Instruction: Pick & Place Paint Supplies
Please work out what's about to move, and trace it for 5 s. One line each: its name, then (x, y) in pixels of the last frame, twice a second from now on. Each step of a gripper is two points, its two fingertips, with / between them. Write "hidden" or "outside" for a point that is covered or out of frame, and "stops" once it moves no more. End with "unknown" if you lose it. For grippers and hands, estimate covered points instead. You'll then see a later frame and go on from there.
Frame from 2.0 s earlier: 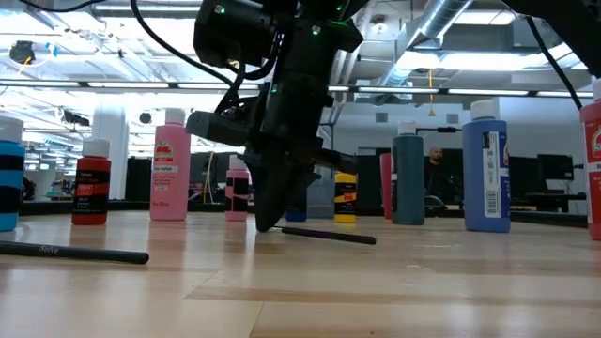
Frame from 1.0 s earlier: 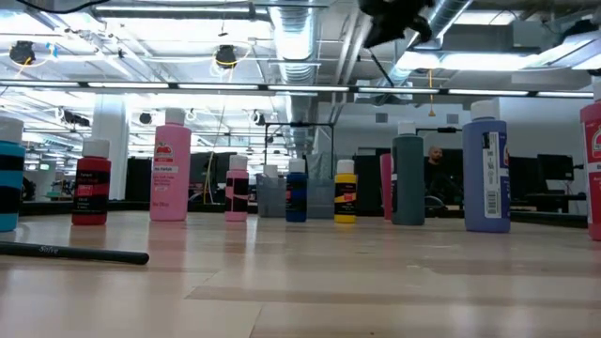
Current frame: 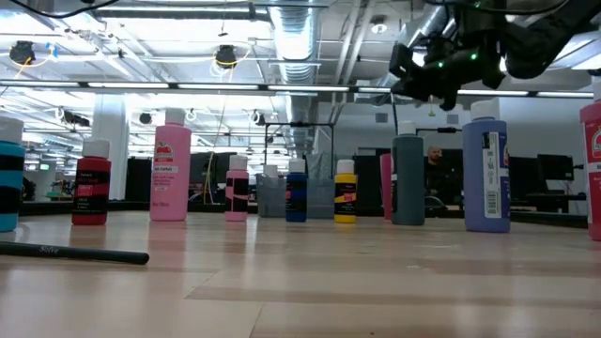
black paintbrush with white lettering: (69, 253) (69, 253) (69, 253) (69, 253) (69, 253) (69, 253) (69, 253) (69, 253) (72, 251) (98, 222) (187, 105)
robot's right gripper: (391, 91)/(391, 91) (392, 110)/(392, 110) (388, 103)/(394, 105) (327, 70)/(336, 75) (184, 27)/(205, 40) (49, 67)/(87, 82) outside/(10, 168) outside outside (5, 230)/(5, 230) (103, 86)/(103, 86)

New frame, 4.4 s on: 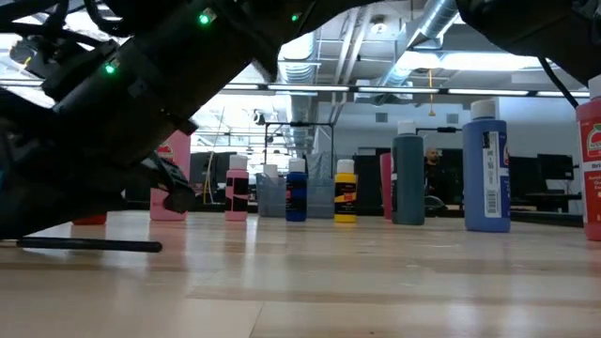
black paintbrush with white lettering: (80, 245) (170, 128) (259, 11) hidden (434, 9) hidden hidden hidden hidden hidden hidden
robot's right gripper: outside (74, 111)/(74, 111) (216, 15)/(216, 15) outside outside (400, 59)/(400, 59) (397, 98)/(397, 98) (395, 102)/(399, 104) (418, 22)/(421, 30) (447, 76)/(447, 76) (450, 121)/(450, 121)

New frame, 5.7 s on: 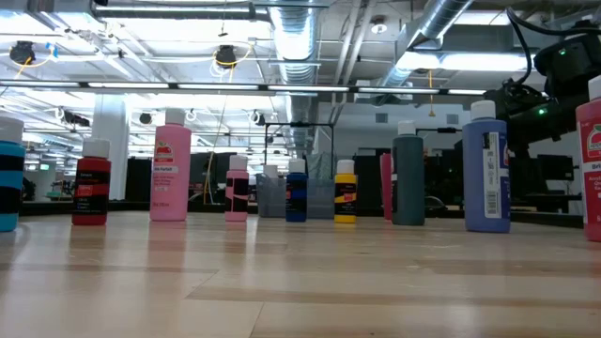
large pink paint bottle: (171, 167) (171, 167) (171, 167) (171, 167) (171, 167) (171, 167) (172, 167) (189, 144) (216, 106) (258, 97) (284, 134)
robot's left gripper: outside outside (207, 3)/outside (208, 43)/(207, 34) (188, 77)/(188, 69) (179, 117)/(180, 113) (178, 122)/(179, 120) (182, 119)/(182, 118) (209, 61)/(210, 57) (258, 55)/(261, 53) (281, 101)/(285, 101)

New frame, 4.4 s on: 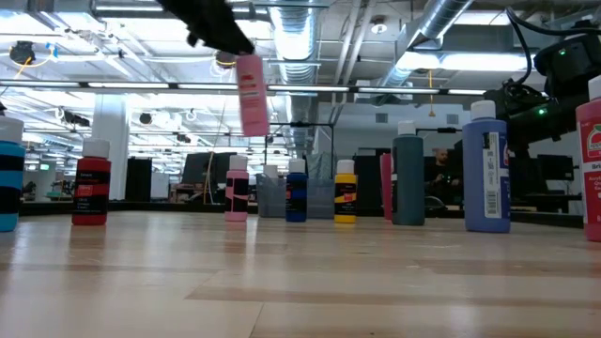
large pink paint bottle: (252, 89) (285, 127) (282, 165) (282, 174) (280, 178) stops
robot's left gripper: (248, 52)/(251, 50) (280, 91)/(284, 91) (282, 128)/(286, 128) (283, 142)/(287, 143) (280, 144)/(285, 144) (274, 143)/(283, 146) (271, 141)/(281, 144) (272, 87)/(283, 87) (330, 50)/(336, 43) (377, 81)/(384, 73) (390, 107)/(395, 99)

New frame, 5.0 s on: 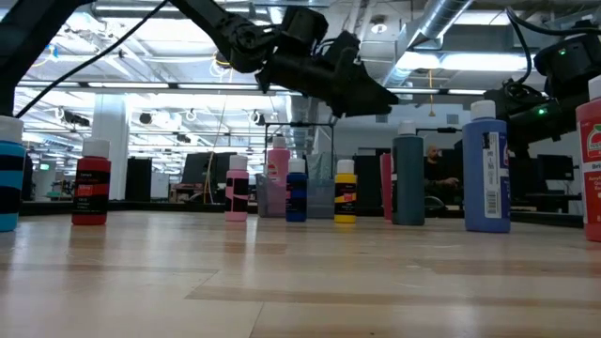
large dark green paint bottle: (408, 175) (408, 175) (408, 175) (408, 175) (408, 175) (401, 143) (331, 115) (315, 144) (306, 170) (307, 177) (303, 178)
robot's left gripper: (390, 107)/(395, 99) (398, 110)/(404, 102) (407, 119)/(414, 112) (410, 131)/(415, 125) (410, 129)/(412, 127) (400, 100)/(403, 97) (334, 80)/(338, 78) (307, 119)/(311, 118) (308, 134)/(313, 134) (308, 143)/(313, 143) (304, 143)/(313, 143)

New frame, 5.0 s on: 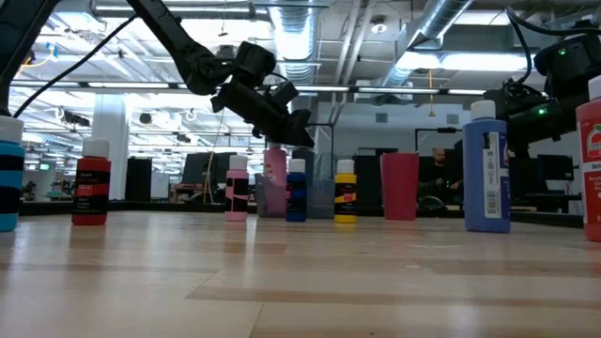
robot's left gripper: (304, 143)/(313, 143) (305, 134)/(316, 135) (300, 97)/(311, 96) outside outside (171, 4)/(171, 4) (153, 24)/(153, 24) (151, 31)/(151, 31) (151, 31)/(151, 31) (151, 33)/(151, 33) (158, 59)/(158, 59)
robot's right gripper: (454, 148)/(455, 149) (454, 148)/(455, 149) (454, 148)/(455, 149) (454, 148)/(455, 149) (454, 146)/(454, 147) (449, 134)/(450, 135) outside (471, 60)/(477, 75) (484, 87)/(484, 97) (478, 91)/(478, 107) (486, 113)/(482, 125)

